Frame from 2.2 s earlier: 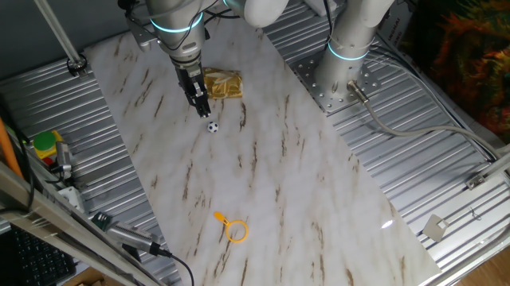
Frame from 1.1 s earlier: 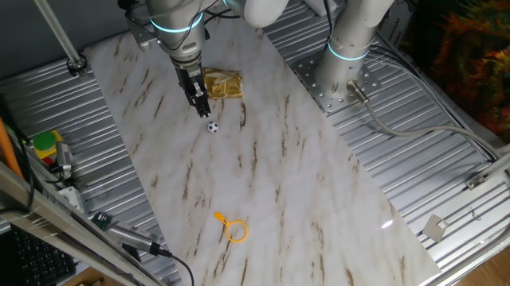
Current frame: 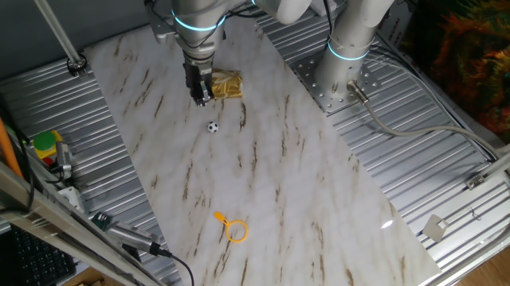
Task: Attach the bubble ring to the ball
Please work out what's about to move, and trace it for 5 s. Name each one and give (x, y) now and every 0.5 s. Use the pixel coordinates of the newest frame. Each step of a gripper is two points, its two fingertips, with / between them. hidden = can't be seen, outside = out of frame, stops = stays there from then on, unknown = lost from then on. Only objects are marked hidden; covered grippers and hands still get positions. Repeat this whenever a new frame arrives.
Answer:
gripper: (200, 108)/(196, 97) (198, 102)/(198, 102) (200, 100)/(200, 100) (199, 101)/(199, 101) (200, 101)/(200, 101) (200, 101)/(200, 101) (200, 101)/(200, 101) (201, 101)/(201, 101) (200, 101)/(200, 101) (201, 101)/(201, 101) (201, 114)/(201, 114)

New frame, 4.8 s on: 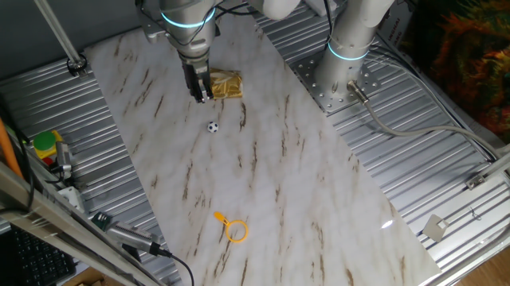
gripper: (201, 102)/(201, 102) (199, 126)/(199, 126) (191, 157)/(191, 157) (198, 174)/(198, 174) stops

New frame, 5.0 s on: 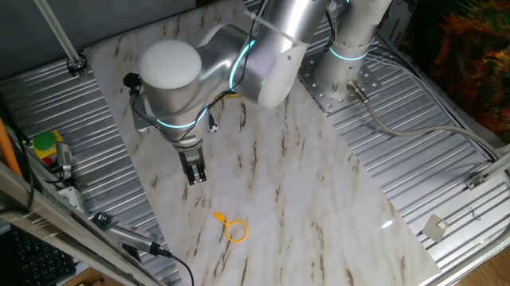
gripper: (196, 177)/(196, 177) (199, 185)/(199, 185) (212, 200)/(212, 200) (220, 205)/(220, 205) (220, 216)/(220, 216) (222, 216)/(222, 216) (221, 221)/(221, 221) stops

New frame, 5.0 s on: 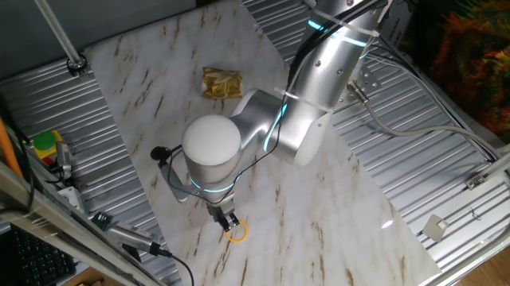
gripper: (222, 221)/(222, 221) (222, 221)/(222, 221) (223, 221)/(223, 221) (223, 221)/(223, 221) (226, 221)/(222, 223) (231, 220)/(225, 224) (234, 217)/(224, 226) (233, 217)/(223, 227) (232, 217)/(222, 227) (232, 216)/(222, 226) (229, 219)/(224, 225)

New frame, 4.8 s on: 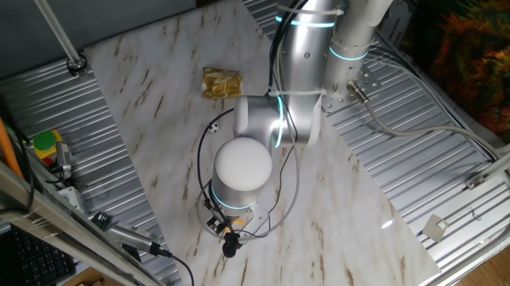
orange bubble ring: (232, 227) (232, 227) (232, 227) (232, 227) (232, 227) (232, 227) (232, 227) (232, 227) (232, 224) (231, 220) (231, 216)
gripper: (230, 218)/(223, 226) (228, 219)/(224, 224) (230, 216)/(221, 227) (230, 216)/(221, 227) (228, 219)/(223, 224) (230, 217)/(221, 227) (230, 217)/(221, 227) (228, 219)/(223, 224) (227, 221)/(224, 223) (229, 218)/(226, 220) (229, 209)/(226, 210)

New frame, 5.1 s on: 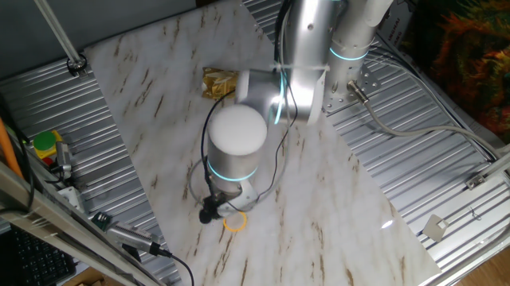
orange bubble ring: (231, 215) (228, 207) (221, 203) (214, 200) (209, 198) (209, 198) (207, 197) (207, 197) (206, 182) (206, 163) (208, 144)
gripper: (228, 206)/(225, 207) (226, 196)/(222, 197) (219, 187)/(215, 187) (216, 188)/(212, 188) (211, 189)/(207, 189) (211, 189)/(208, 189) (212, 188)/(208, 188) (211, 189)/(207, 188) (211, 179)/(208, 178) (208, 157)/(205, 157) (211, 136)/(208, 136)

